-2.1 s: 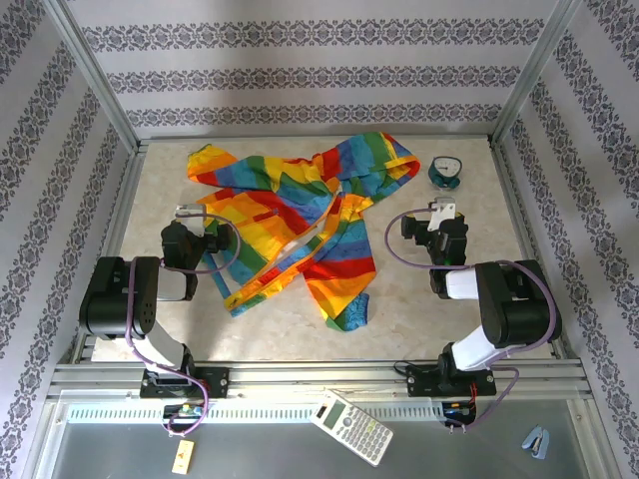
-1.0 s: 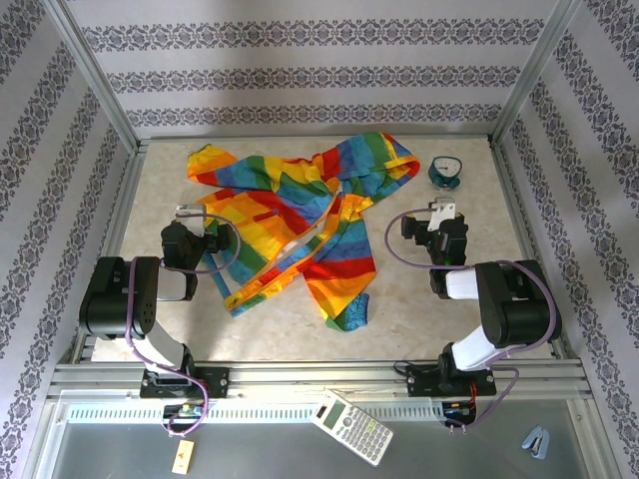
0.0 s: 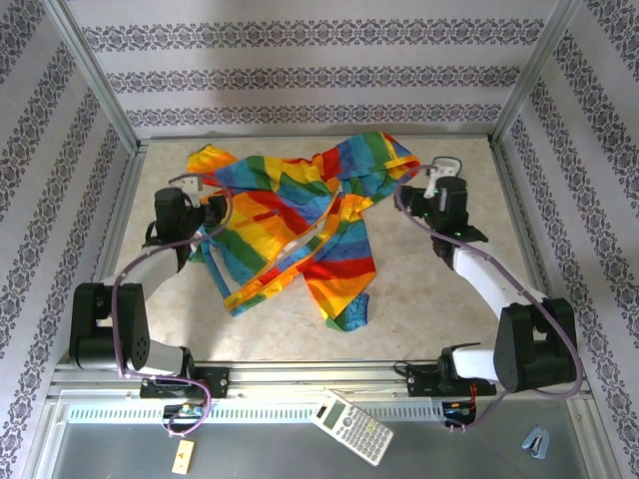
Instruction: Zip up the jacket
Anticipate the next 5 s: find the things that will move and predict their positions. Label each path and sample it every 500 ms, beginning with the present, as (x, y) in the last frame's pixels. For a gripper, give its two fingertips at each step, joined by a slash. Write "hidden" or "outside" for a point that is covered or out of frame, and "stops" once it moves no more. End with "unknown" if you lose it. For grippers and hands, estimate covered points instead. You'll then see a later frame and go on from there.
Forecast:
robot's left gripper: (198, 198)/(220, 197) (237, 232)/(246, 230) (257, 266)/(264, 265) (269, 250)/(276, 250) (303, 300)/(317, 306) (311, 302)/(313, 302) (297, 280)/(297, 280) (298, 285)/(298, 285) (299, 278)/(299, 278) (300, 276)/(300, 276) (292, 275)/(299, 274)
robot's right gripper: (403, 187)/(436, 190) (326, 257)/(337, 255) (339, 219)/(342, 218) (349, 213)/(359, 213) (339, 275)/(355, 274) (351, 273)/(351, 273) (348, 251)/(348, 251) (339, 236)/(350, 236) (310, 259)/(323, 261) (308, 266)/(312, 267) (308, 266)/(308, 266)

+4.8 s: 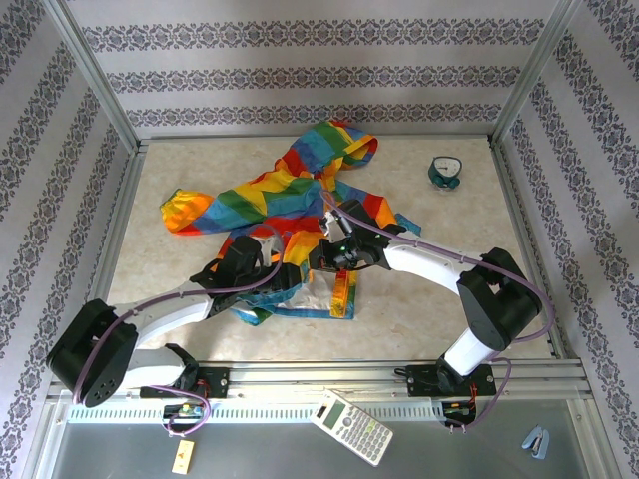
robot's right gripper: (309, 266)/(309, 266) (305, 263)/(305, 263) (304, 262)/(304, 262) (302, 262)/(302, 262) (299, 259)/(299, 259) (298, 259)/(299, 259) (333, 282)/(343, 285) (347, 313)/(358, 316) (349, 314)/(356, 316) (345, 313)/(355, 316) (342, 298)/(351, 300)

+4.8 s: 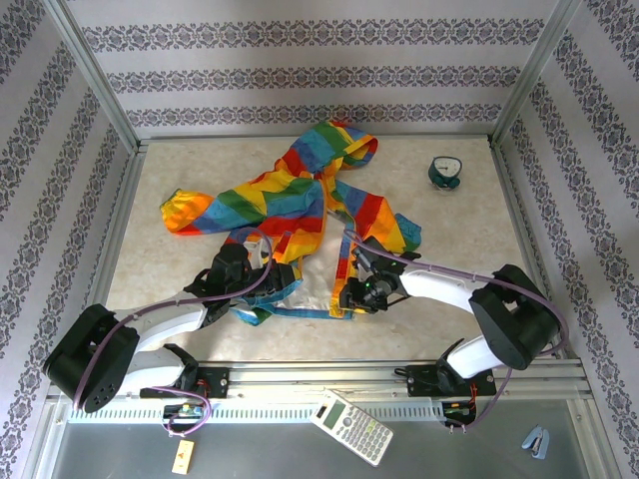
robot's left gripper: (299, 274)/(299, 274) (299, 278)/(299, 278) (300, 279)/(300, 279) (304, 269)/(304, 269) (312, 254)/(312, 254) (315, 252)/(315, 252) (302, 249)/(302, 249) (293, 242)/(293, 242) (304, 245)/(304, 245) (311, 256)/(311, 256) (306, 248)/(306, 248)
robot's right gripper: (343, 306)/(353, 308) (341, 298)/(351, 301) (345, 306)/(351, 308) (336, 273)/(336, 273) (327, 251)/(327, 251) (321, 244)/(322, 244) (322, 245)/(322, 245) (324, 244)/(324, 244) (322, 247)/(322, 247) (319, 245)/(319, 244) (318, 238)/(318, 238)

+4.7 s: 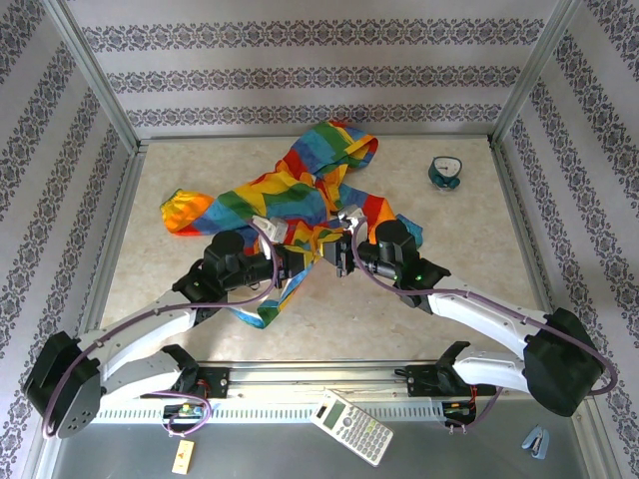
robot's left gripper: (311, 255)/(311, 255) (303, 244)/(303, 244) (301, 237)/(301, 237) (301, 239)/(301, 239) (301, 241)/(301, 241) (301, 241)/(301, 241) (302, 243)/(302, 243) (303, 249)/(303, 249) (304, 261)/(304, 261) (297, 278)/(297, 278) (296, 275)/(296, 275)
robot's right gripper: (319, 242)/(319, 242) (317, 239)/(317, 239) (314, 238)/(314, 238) (314, 239)/(314, 239) (314, 239)/(314, 239) (314, 239)/(314, 239) (315, 237)/(315, 237) (315, 239)/(315, 239) (314, 247)/(318, 244) (325, 248)/(333, 244) (309, 292)/(317, 283)

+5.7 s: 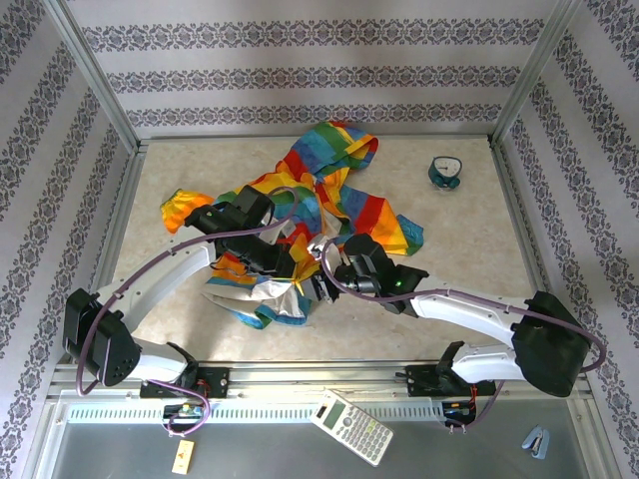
robot's left gripper: (293, 277)/(293, 277) (292, 277)/(292, 277) (292, 277)/(292, 277) (291, 278)/(291, 278) (290, 279)/(290, 279) (285, 282)/(285, 282) (279, 277)/(279, 277) (255, 292)/(255, 292) (272, 261)/(285, 261) (296, 253)/(298, 253) (280, 257)/(280, 257)
robot's right gripper: (297, 283)/(301, 278) (298, 284)/(301, 279) (295, 284)/(299, 277) (297, 281)/(297, 281) (301, 275)/(301, 274) (306, 269)/(306, 268) (311, 257)/(311, 256) (334, 229)/(334, 229) (315, 245)/(315, 245) (311, 248)/(311, 248) (309, 231)/(309, 231)

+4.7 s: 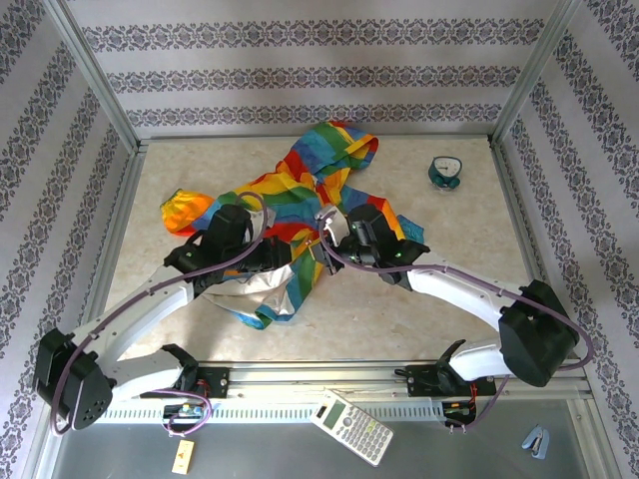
rainbow striped jacket: (292, 222) (291, 221) (291, 221) (292, 222) (295, 223) (294, 225) (292, 229) (288, 236) (284, 241) (287, 245) (290, 247)
robot's left gripper: (293, 255)/(293, 255) (274, 260)/(274, 260) (254, 259)/(254, 259) (242, 251)/(242, 251) (242, 251)/(242, 251) (244, 256)/(244, 256) (246, 271)/(246, 271) (238, 291)/(238, 291) (218, 313)/(218, 313) (214, 311)/(214, 311) (207, 299)/(207, 299)
robot's right gripper: (311, 247)/(311, 247) (310, 227)/(310, 227) (325, 211)/(325, 210) (332, 199)/(332, 199) (339, 194)/(339, 193) (333, 190)/(333, 190) (327, 202)/(327, 202) (344, 188)/(345, 188) (300, 237)/(308, 234) (325, 232)/(335, 232) (327, 213)/(340, 213)

